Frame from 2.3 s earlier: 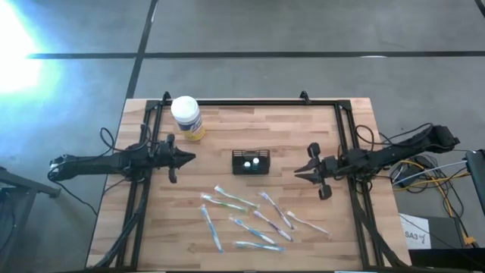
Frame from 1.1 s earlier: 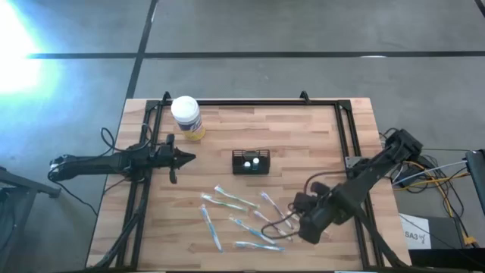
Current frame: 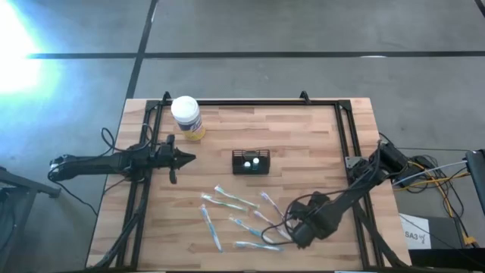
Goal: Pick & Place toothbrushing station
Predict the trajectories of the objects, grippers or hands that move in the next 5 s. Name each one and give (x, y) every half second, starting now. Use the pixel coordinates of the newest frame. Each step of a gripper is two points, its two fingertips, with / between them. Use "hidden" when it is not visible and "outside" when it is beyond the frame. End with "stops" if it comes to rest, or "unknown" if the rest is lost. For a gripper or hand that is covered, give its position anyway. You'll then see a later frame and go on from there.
pink wrapped toothbrush: (307, 223) (307, 223) (305, 222) (284, 201) (298, 182) (311, 173) (321, 164) (317, 167) (318, 162) (308, 153) (269, 147)
robot's left gripper: (195, 157)/(195, 158) (195, 157)/(195, 158) (195, 157)/(195, 158) (195, 157)/(195, 158) (195, 157)/(195, 158) (195, 157)/(195, 158) (195, 153)/(195, 154) (194, 150)/(195, 151) stops
robot's right gripper: (303, 223)/(308, 212) (305, 224)/(310, 214) (303, 221)/(303, 221) (286, 202)/(286, 201) (300, 182)/(300, 182) (313, 175)/(313, 175) (322, 165)/(322, 165) (318, 169)/(318, 168) (319, 163)/(319, 163) (309, 155)/(309, 154) (271, 146)/(271, 145)

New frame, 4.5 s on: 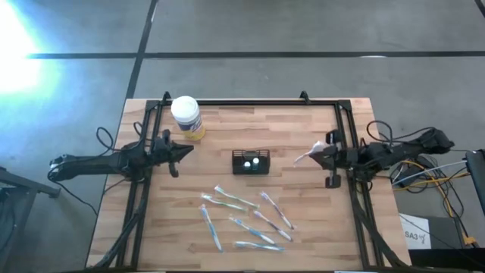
pink wrapped toothbrush: (308, 153) (269, 147) (260, 143) (266, 143) (267, 145) (265, 149) stops
robot's right gripper: (309, 155)/(309, 154) (271, 146)/(271, 145) (263, 141)/(263, 141) (272, 142)/(272, 142) (262, 146)/(262, 145) (262, 151)/(262, 151) (262, 152)/(262, 152) (261, 156)/(263, 150) (273, 151)/(274, 143) (289, 151)/(290, 145) (301, 152)/(301, 152)

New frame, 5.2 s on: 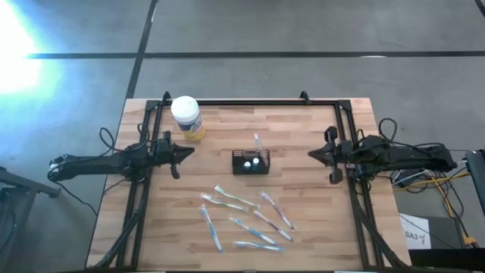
robot's right gripper: (307, 154)/(307, 154) (304, 161)/(304, 160) (300, 161)/(300, 161) (289, 174)/(289, 173) (274, 198)/(274, 197) (270, 210)/(273, 200) (273, 208)/(276, 197) (272, 196)/(272, 196) (272, 186)/(272, 186) (273, 195)/(275, 190) (272, 200)/(277, 189)

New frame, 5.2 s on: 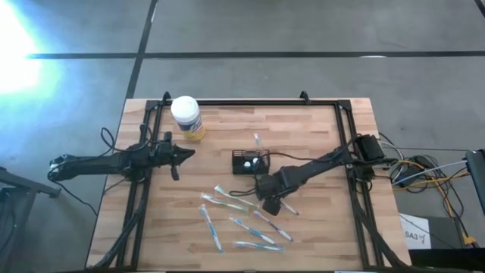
purple wrapped toothbrush: (279, 201) (276, 196) (277, 191) (290, 183) (304, 174) (314, 167) (312, 157) (287, 153) (271, 152) (263, 152) (260, 151)
robot's right gripper: (272, 200)/(277, 190) (274, 195)/(275, 192) (269, 193)/(269, 192) (289, 180)/(289, 180) (309, 173)/(309, 173) (315, 166)/(315, 166) (313, 156)/(313, 156) (287, 153)/(287, 152) (272, 148)/(272, 148) (263, 149)/(263, 149) (260, 150)/(260, 150)

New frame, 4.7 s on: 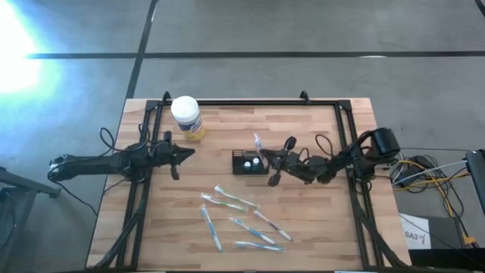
purple wrapped toothbrush: (261, 152) (259, 151) (256, 151) (253, 153) (251, 154) (256, 156) (263, 159) (265, 160) (261, 158) stops
robot's right gripper: (261, 150)/(261, 150) (260, 148)/(260, 148) (259, 149)/(259, 149) (255, 150)/(256, 150) (252, 153)/(252, 153) (258, 155)/(258, 154) (267, 160)/(267, 160) (269, 162)/(270, 162) (270, 163)/(270, 163) (281, 181)/(281, 180) (303, 156)/(303, 155)

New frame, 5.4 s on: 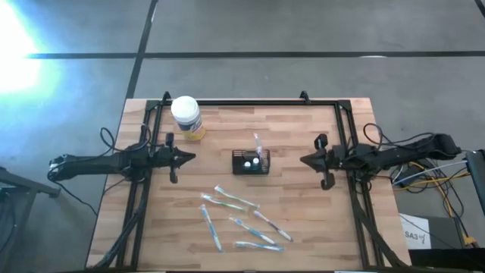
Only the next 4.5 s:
robot's left gripper: (196, 156)/(196, 157) (195, 153)/(195, 154) (195, 154)/(195, 154) (194, 163)/(194, 163) (200, 174)/(201, 174) (205, 178)/(205, 178) (194, 178)/(194, 178) (192, 180)/(192, 182) stops
robot's right gripper: (300, 159)/(300, 159) (303, 170)/(303, 170) (311, 163)/(311, 163) (313, 158)/(313, 158) (312, 158)/(312, 158) (310, 164)/(310, 164) (282, 170)/(282, 169) (273, 186)/(273, 186) (269, 211)/(271, 204) (266, 220)/(270, 209)

